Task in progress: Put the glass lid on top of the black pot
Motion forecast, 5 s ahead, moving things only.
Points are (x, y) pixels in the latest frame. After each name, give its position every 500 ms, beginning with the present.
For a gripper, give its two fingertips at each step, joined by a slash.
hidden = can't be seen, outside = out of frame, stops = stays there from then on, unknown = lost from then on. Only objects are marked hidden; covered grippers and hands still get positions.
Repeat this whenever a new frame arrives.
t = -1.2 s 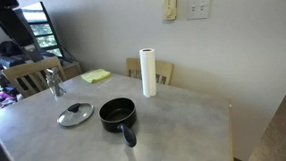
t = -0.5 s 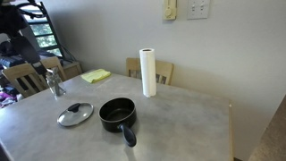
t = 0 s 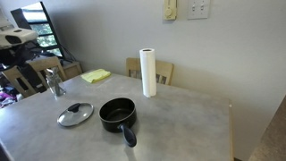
glass lid: (76, 114) (76, 114) (76, 114) (76, 114) (76, 114) (76, 114) (76, 114) (76, 115) (73, 114) (74, 102) (90, 98)
robot gripper: (43, 92)/(37, 89) (45, 94)/(38, 90) (55, 102)/(42, 96) (63, 110)/(50, 104) (67, 110)/(54, 105) (76, 107)/(66, 104) (80, 108)/(71, 105) (81, 110)/(75, 108) (77, 109)/(72, 107) (77, 96)/(72, 95) (93, 92)/(87, 92)

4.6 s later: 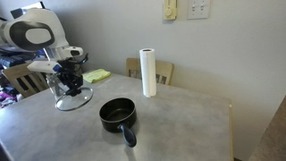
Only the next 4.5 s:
glass lid: (75, 99) (94, 98) (113, 97) (122, 100) (121, 101) (119, 102) (118, 105) (118, 107) (118, 109) (117, 110)
robot gripper: (77, 93)/(72, 93) (97, 92)/(90, 91) (117, 91)/(109, 91) (126, 93)/(118, 94) (125, 94)/(117, 95) (124, 96)/(116, 96) (123, 99)/(115, 99) (123, 101)/(115, 101) (122, 103)/(114, 103) (123, 103)/(112, 104)

